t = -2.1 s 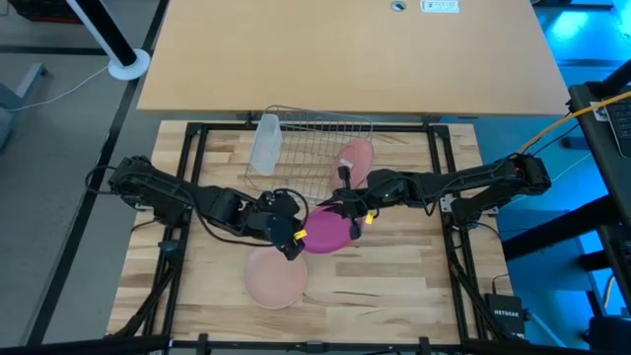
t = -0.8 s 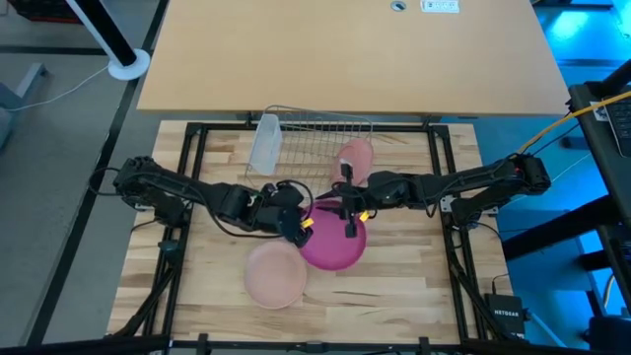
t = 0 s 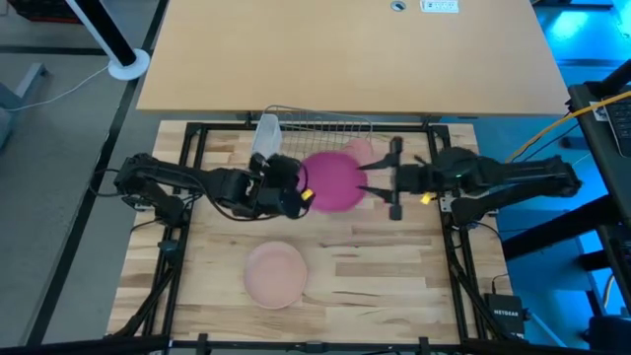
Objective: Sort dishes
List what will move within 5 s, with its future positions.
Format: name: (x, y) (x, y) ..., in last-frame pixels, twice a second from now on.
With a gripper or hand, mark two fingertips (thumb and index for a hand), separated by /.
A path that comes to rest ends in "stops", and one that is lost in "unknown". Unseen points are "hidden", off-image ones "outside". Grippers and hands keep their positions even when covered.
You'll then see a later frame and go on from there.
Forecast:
magenta plate: (332, 181) (330, 141) (336, 140) (340, 139) (342, 141) (343, 144) (344, 149) (341, 157) stops
robot's left gripper: (300, 166)/(300, 166) (297, 131)/(297, 131) (316, 134)/(316, 134) (318, 135)/(318, 135) (320, 140)/(320, 140) (321, 145)/(321, 145) (324, 151)/(326, 152) (324, 170)/(329, 174) (324, 173)/(328, 176) (322, 157)/(325, 158) (326, 158)/(326, 158)
robot's right gripper: (354, 186)/(354, 170) (387, 188)/(387, 172) (388, 200)/(386, 186) (372, 170)/(375, 157) (363, 140)/(367, 128) (359, 139)/(362, 129) (361, 133)/(361, 131) (355, 141)/(356, 140) (352, 140)/(352, 139) (351, 139)/(351, 137) (350, 135)/(350, 134)

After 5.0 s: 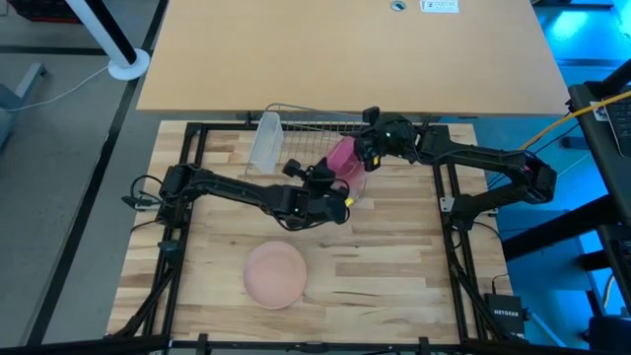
robot's left gripper: (326, 158)/(326, 158) (315, 158)/(315, 158) (308, 161)/(308, 161) (317, 164)/(317, 164) (324, 164)/(324, 164) (329, 174)/(329, 174) (333, 176)/(333, 176) (334, 174)/(334, 174) (336, 170)/(336, 170) stops
robot's right gripper: (350, 135)/(350, 134) (353, 137)/(353, 136) (353, 137)/(353, 136) (352, 138)/(352, 137) (352, 138)/(352, 137) (351, 139)/(351, 137) (349, 139)/(349, 137) (349, 137)/(349, 131) (359, 131)/(359, 125) (364, 141)/(363, 134) (375, 127)/(375, 121)

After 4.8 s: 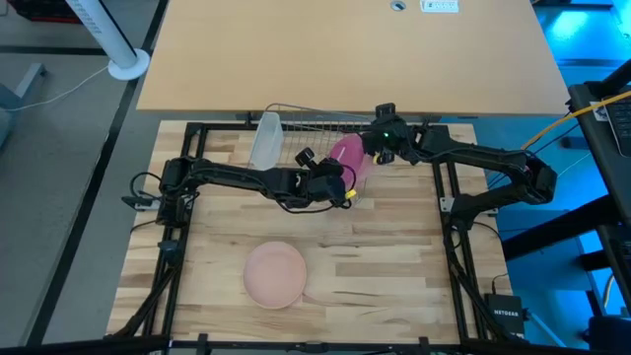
light pink plate: (275, 274) (275, 274) (275, 274) (275, 274) (275, 274) (275, 274) (274, 275) (274, 276) (278, 272) (290, 264) (301, 256)
light pink plate: (275, 276) (275, 276) (275, 276) (275, 276) (275, 276) (275, 276) (274, 278) (274, 281) (275, 283) (280, 284) (284, 285)
robot's left gripper: (335, 166)/(335, 166) (323, 183)/(323, 183) (275, 232)/(278, 237) (258, 241)/(262, 247) (253, 243)/(256, 247) (247, 251)/(250, 256) (249, 250)/(254, 257) (253, 253)/(256, 257) (255, 254)/(255, 254) (265, 254)/(265, 254) (277, 237)/(277, 237)
robot's right gripper: (372, 130)/(372, 124) (380, 124)/(382, 117) (358, 167)/(359, 160) (357, 212)/(355, 204) (358, 219)/(356, 211) stops

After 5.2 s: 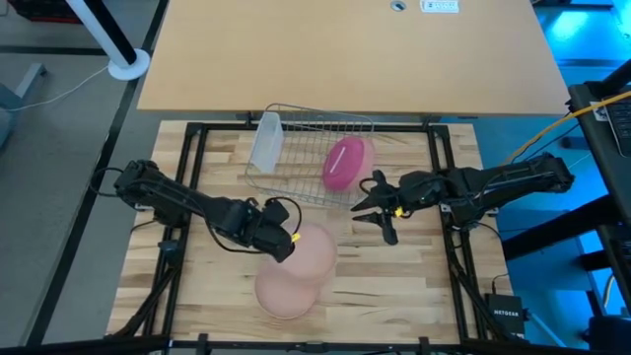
light pink plate: (305, 253) (314, 229) (315, 221) (319, 218) (323, 220) (322, 219) (319, 207) (318, 182) (325, 161) stops
robot's left gripper: (280, 228)/(280, 228) (286, 207)/(286, 207) (286, 199)/(286, 199) (287, 198)/(287, 198) (293, 208)/(293, 208) (294, 225)/(295, 228) (291, 239)/(292, 244) (287, 248)/(289, 253) (288, 247)/(289, 251) (288, 239)/(290, 243) (291, 231)/(293, 236)
robot's right gripper: (353, 219)/(352, 211) (346, 224)/(345, 216) (341, 205)/(342, 198) (337, 206)/(339, 200) (337, 199)/(337, 199) (332, 193)/(332, 193) (328, 184)/(328, 184) (330, 161)/(330, 160) (334, 135)/(334, 135) (337, 135)/(337, 134) (326, 134)/(326, 134)

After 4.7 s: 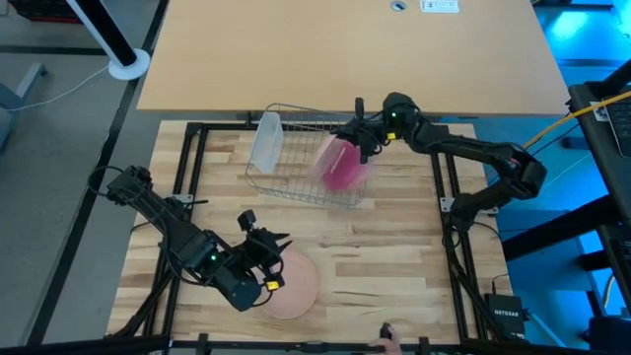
human hand: (370, 344)/(389, 326) (366, 340)/(385, 323) (364, 336)/(383, 318) (364, 332)/(383, 312) (361, 327)/(379, 309) (360, 323)/(378, 306) (360, 319)/(379, 304) (360, 319)/(379, 304) (360, 324)/(378, 308) (361, 329)/(377, 313) (361, 333)/(376, 318)
robot's left gripper: (289, 236)/(292, 240) (290, 230)/(292, 235) (289, 230)/(291, 234) (291, 225)/(293, 229) (292, 219)/(295, 223) (293, 219)/(295, 223) (293, 216)/(295, 220) (295, 171)/(298, 174) (313, 152)/(316, 156) (321, 159)/(323, 162) (324, 160)/(327, 163)

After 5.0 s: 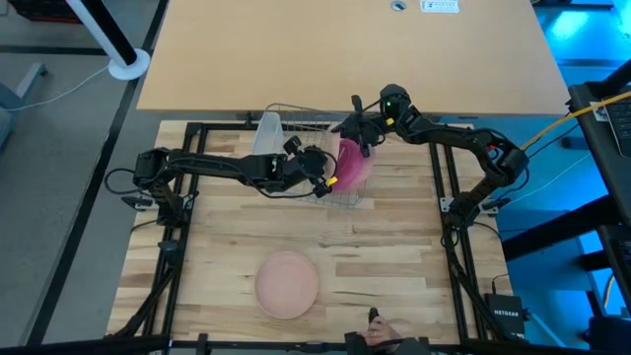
human hand: (361, 333)/(376, 318) (369, 338)/(381, 327) (370, 342)/(377, 332) (371, 343)/(377, 333) (375, 345)/(380, 334) (387, 350)/(392, 342) outside outside outside outside outside
robot's left gripper: (324, 160)/(327, 163) (325, 159)/(327, 162) (324, 159)/(326, 162) (324, 158)/(327, 161) (324, 159)/(327, 162) (324, 159)/(327, 162) (326, 165)/(328, 169) (318, 184)/(320, 188) (291, 248)/(294, 251) (273, 261)/(276, 263) (263, 257)/(266, 259)
robot's right gripper: (332, 135)/(331, 132) (332, 137)/(331, 131) (333, 138)/(332, 132) (333, 138)/(332, 133) (334, 142)/(333, 131) (346, 142)/(346, 130) (352, 143)/(354, 132) (362, 131)/(366, 118) (379, 165)/(378, 154) (404, 208)/(398, 200) (409, 229)/(400, 220)

